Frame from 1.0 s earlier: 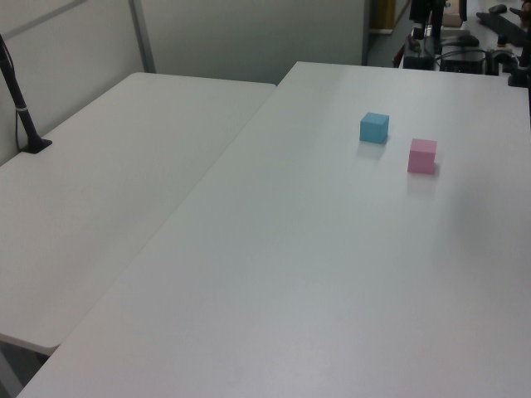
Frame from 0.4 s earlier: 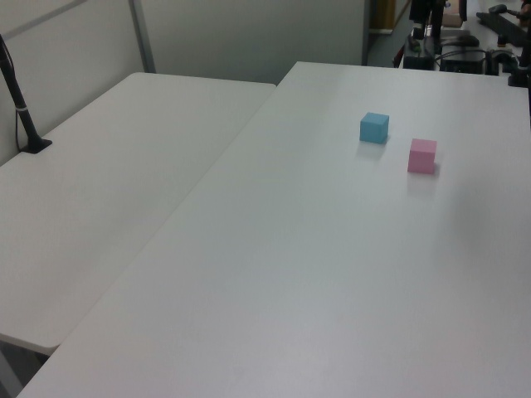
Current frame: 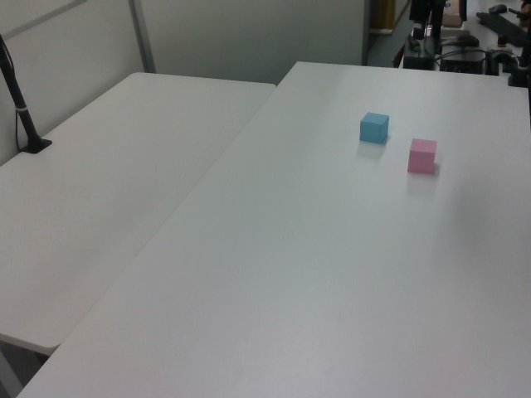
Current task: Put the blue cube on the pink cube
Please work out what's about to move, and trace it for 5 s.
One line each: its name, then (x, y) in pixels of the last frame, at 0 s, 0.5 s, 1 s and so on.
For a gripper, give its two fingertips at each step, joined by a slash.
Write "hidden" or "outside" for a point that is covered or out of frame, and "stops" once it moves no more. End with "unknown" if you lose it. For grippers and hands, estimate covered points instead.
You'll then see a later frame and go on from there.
blue cube: (374, 128) (374, 128) (374, 128) (374, 128) (374, 128) (370, 122) (396, 100) (429, 124) (425, 124) (428, 129) (431, 134)
gripper: (435, 25)/(419, 39) (437, 27)/(424, 41) (423, 49)/(416, 64) (394, 95)/(384, 111) (383, 112)/(370, 127) (376, 122)/(369, 131) (397, 91)/(390, 100) (430, 117)/(429, 127) (425, 117)/(426, 127) (428, 123)/(428, 133) (430, 117)/(430, 134)

